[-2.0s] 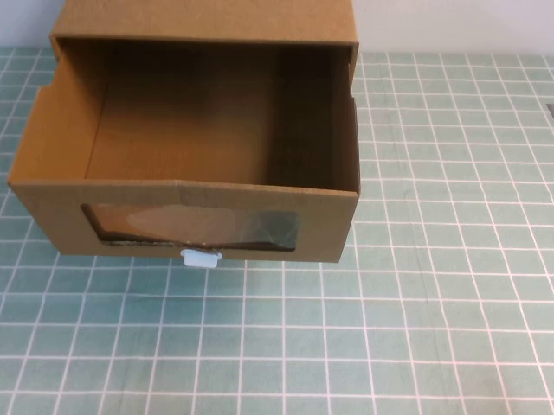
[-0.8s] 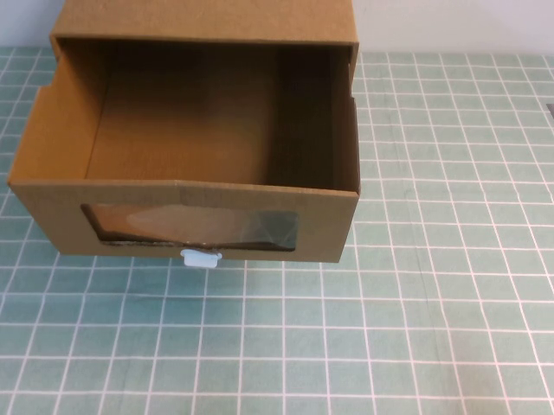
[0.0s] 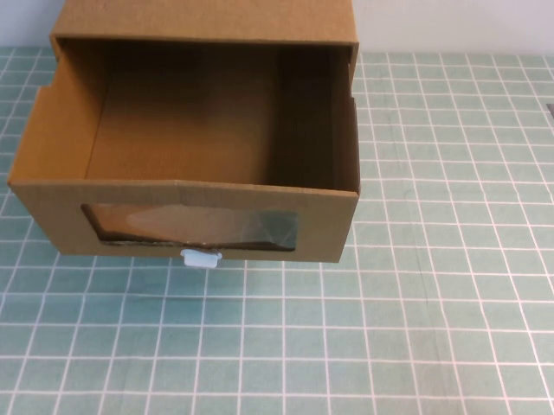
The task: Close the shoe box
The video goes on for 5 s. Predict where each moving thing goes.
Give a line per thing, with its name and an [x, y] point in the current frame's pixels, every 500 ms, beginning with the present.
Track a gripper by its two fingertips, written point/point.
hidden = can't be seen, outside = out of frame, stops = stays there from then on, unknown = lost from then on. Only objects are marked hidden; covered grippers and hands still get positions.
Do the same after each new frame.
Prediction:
brown cardboard shoe box drawer: [190, 149] [190, 149] [190, 149] [190, 149] [190, 149] [190, 149] [190, 149] [190, 149] [190, 149] [192, 147] [203, 111]
right gripper: outside outside outside outside outside outside [346, 131]/[363, 134] [241, 192]/[259, 192] [222, 233]/[239, 236] [221, 220]/[235, 224] [248, 152]/[261, 156]

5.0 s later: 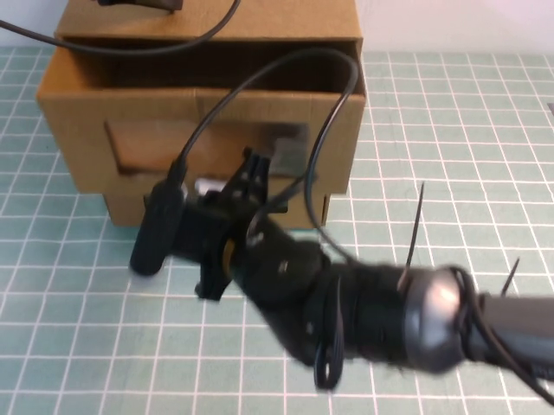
brown cardboard shoe box drawer: [203, 111] [209, 93] [211, 90] stops
right gripper: [248, 152]/[261, 156] [265, 114]/[276, 118] [260, 77]/[271, 82] [287, 41]/[299, 47] [360, 61]/[370, 62] outside outside outside outside outside outside

